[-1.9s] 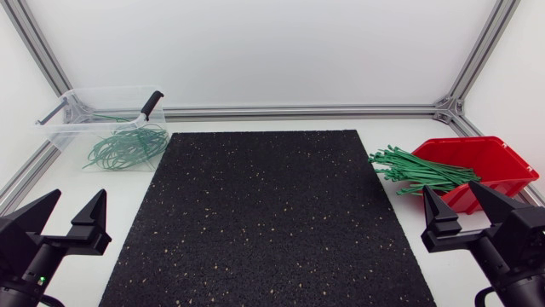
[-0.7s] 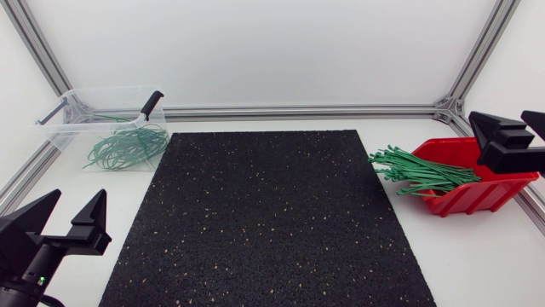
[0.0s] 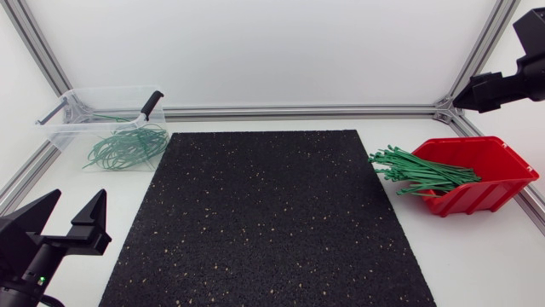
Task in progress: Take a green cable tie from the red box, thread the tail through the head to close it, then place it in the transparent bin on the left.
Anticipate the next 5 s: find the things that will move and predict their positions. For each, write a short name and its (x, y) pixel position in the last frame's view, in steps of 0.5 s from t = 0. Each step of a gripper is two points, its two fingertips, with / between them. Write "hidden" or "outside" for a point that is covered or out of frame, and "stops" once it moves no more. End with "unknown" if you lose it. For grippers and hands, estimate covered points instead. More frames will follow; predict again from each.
green cable tie: (450, 194) (450, 194) (450, 194) (450, 194) (450, 194) (450, 194) (457, 187) (483, 126) (438, 97) (341, 108) (277, 160)
robot's right gripper: (449, 105)/(489, 95) (445, 160)/(461, 133) (456, 200)/(447, 163) (435, 209)/(427, 184) (426, 207)/(421, 193) (422, 205)/(419, 198) (424, 194)/(424, 194) (449, 98)/(449, 98) (418, 49)/(418, 49) (328, 41)/(328, 41) (248, 97)/(248, 97)

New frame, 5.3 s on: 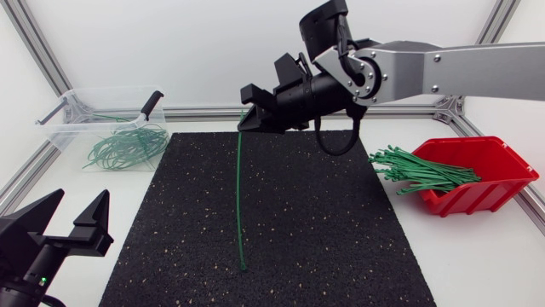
green cable tie: (238, 191) (256, 200) (262, 211) (265, 217) (265, 217) (265, 217) (265, 217) hidden (265, 217) stops
robot's right gripper: (236, 128)/(236, 128) (261, 144)/(262, 144) (285, 146)/(295, 147) (267, 181)/(284, 158) (263, 228)/(261, 190) (255, 269)/(244, 234) (240, 281)/(230, 256) (234, 276)/(227, 259) (235, 277)/(228, 263) stops

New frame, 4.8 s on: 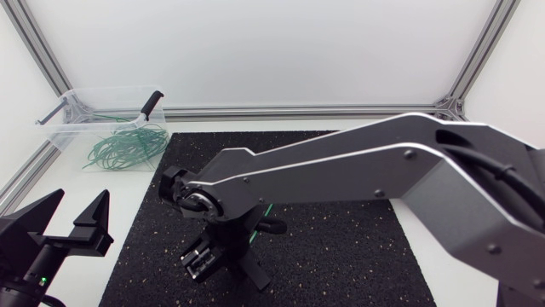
green cable tie: (265, 217) (265, 217) (277, 222) (282, 196) (284, 161) (286, 126) (285, 142) (273, 158) (260, 171) (245, 165) (251, 183)
robot's left gripper: (65, 191)/(113, 192) (65, 191)/(113, 192) (65, 191)/(113, 192) (71, 191)/(118, 193) (76, 187)/(121, 191) (75, 165)/(117, 170) (111, 156)/(145, 163) (154, 149)/(182, 171) (191, 151)/(206, 176) (210, 138)/(213, 167) (214, 153)/(213, 187)
robot's right gripper: (239, 276)/(230, 264) (235, 275)/(226, 264) (236, 274)/(233, 270) (227, 255)/(225, 253) (222, 177)/(220, 174) (232, 120)/(231, 117) (247, 116)/(246, 114) (229, 128)/(229, 127) (222, 132)/(221, 131) (210, 123)/(209, 122) (207, 159)/(205, 158)

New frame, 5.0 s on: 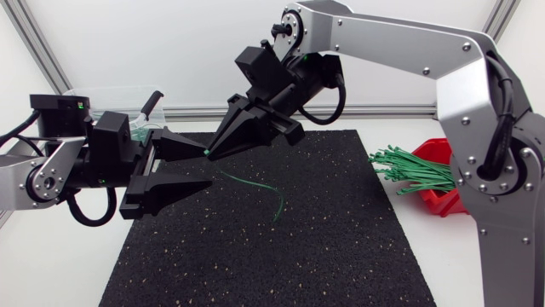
green cable tie: (251, 183) (247, 191) (248, 192) (249, 193) (239, 196) (223, 196) (209, 197) (203, 185) (209, 180) (211, 183) (213, 179)
robot's left gripper: (214, 153)/(213, 187) (224, 165)/(218, 202) (226, 173)/(218, 202) (223, 178)/(220, 190) (222, 184)/(221, 186) (199, 164)/(199, 165) (195, 154)/(195, 154) (194, 133)/(194, 133) (209, 140)/(209, 140) (214, 143)/(214, 143) (214, 132)/(214, 132)
robot's right gripper: (207, 159)/(205, 158) (203, 167)/(202, 165) (203, 167)/(202, 166) (205, 171)/(203, 169) (205, 172)/(204, 170) (230, 154)/(218, 137) (248, 165)/(247, 142) (272, 178)/(272, 142) (276, 195)/(276, 154) (258, 206)/(255, 165) (232, 207)/(221, 172)

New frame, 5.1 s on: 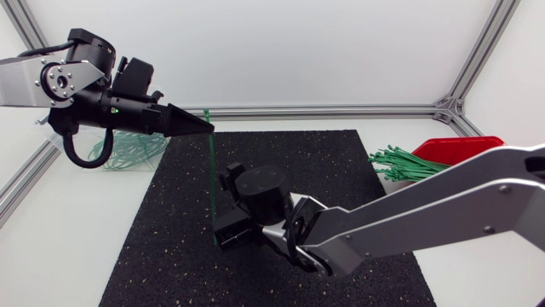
green cable tie: (213, 177) (211, 176) (210, 176) (209, 176) (209, 178) (210, 180) (211, 179) (214, 176) (214, 173) (210, 166) (208, 172)
robot's left gripper: (215, 131)/(215, 131) (212, 129)/(212, 129) (212, 134)/(212, 134) (212, 132)/(212, 132) (213, 134)/(213, 134) (212, 135)/(212, 135) (216, 137)/(216, 137) (217, 138)/(217, 138) (222, 138)/(222, 138) (219, 131)/(219, 131) (204, 96)/(204, 96)
robot's right gripper: (231, 207)/(219, 174) (227, 208)/(207, 183) (218, 211)/(190, 196) (212, 197)/(189, 188) (209, 216)/(197, 212) (212, 211)/(201, 207) (216, 206)/(199, 200) (212, 178)/(193, 163) (223, 197)/(201, 183) (221, 201)/(196, 187) (231, 202)/(207, 188)

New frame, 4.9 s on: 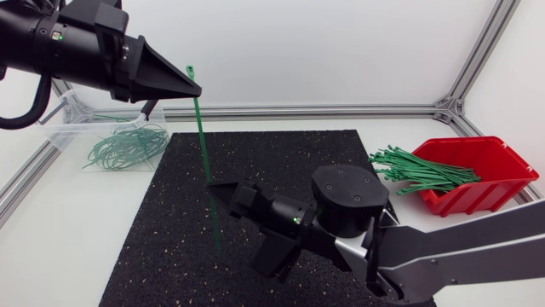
green cable tie: (206, 161) (215, 213) (218, 214) (221, 215) (220, 215) (217, 214) (216, 213) (217, 211) (219, 214) (214, 220) (215, 222)
robot's left gripper: (202, 97)/(202, 97) (223, 137)/(223, 137) (224, 148)/(224, 148) (227, 152)/(227, 152) (227, 152)/(227, 152) (224, 151)/(224, 151) (221, 150)/(221, 150) (218, 150)/(218, 150) (221, 155)/(221, 155) (223, 158)/(223, 158) (225, 160)/(225, 160)
robot's right gripper: (227, 200)/(203, 185) (240, 218)/(215, 206) (258, 228)/(235, 217) (235, 248)/(207, 242) (217, 255)/(199, 252) (208, 264)/(196, 261) (201, 263)/(196, 262) (188, 254)/(187, 254) (186, 252)/(182, 250) (201, 257)/(192, 254) (214, 259)/(202, 254)

